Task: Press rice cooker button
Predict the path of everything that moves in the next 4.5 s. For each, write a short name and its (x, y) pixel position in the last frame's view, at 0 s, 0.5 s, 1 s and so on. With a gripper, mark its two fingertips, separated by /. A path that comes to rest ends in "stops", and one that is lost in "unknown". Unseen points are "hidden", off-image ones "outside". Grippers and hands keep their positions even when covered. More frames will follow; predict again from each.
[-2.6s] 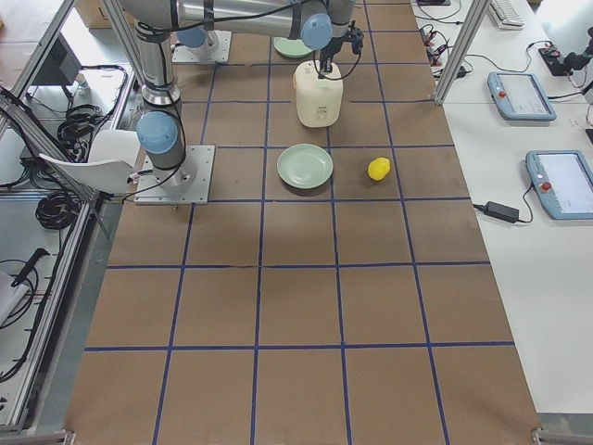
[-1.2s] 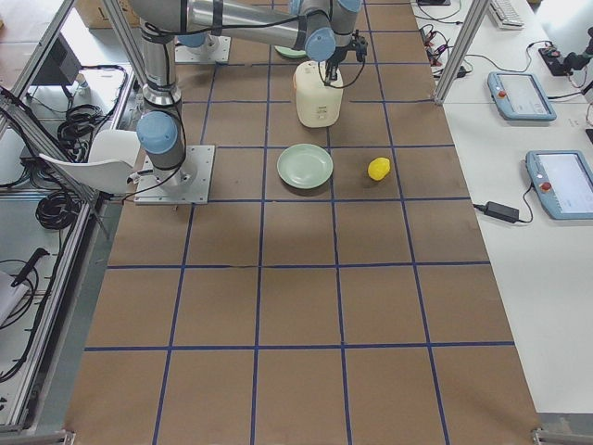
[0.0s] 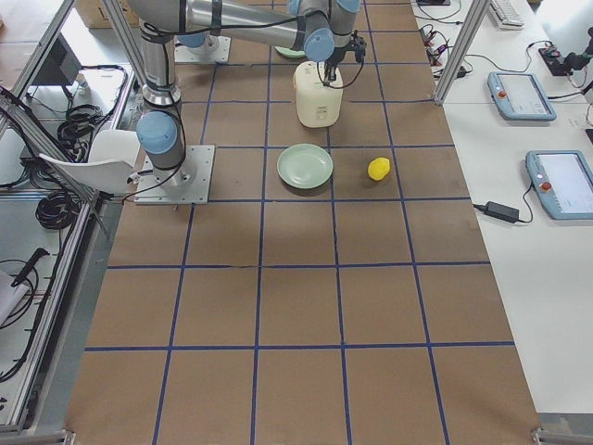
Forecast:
cream rice cooker: (319, 94) (319, 93) (319, 91) (319, 85) (319, 79) stops
robot gripper: (326, 85)/(326, 83) (326, 84)/(326, 82) (326, 82)/(326, 80) (330, 76)/(330, 74) (333, 71)/(333, 69) (334, 68)/(334, 66) (332, 67)/(332, 65) (328, 67)/(328, 65) (323, 67)/(323, 65) (319, 68)/(319, 66)

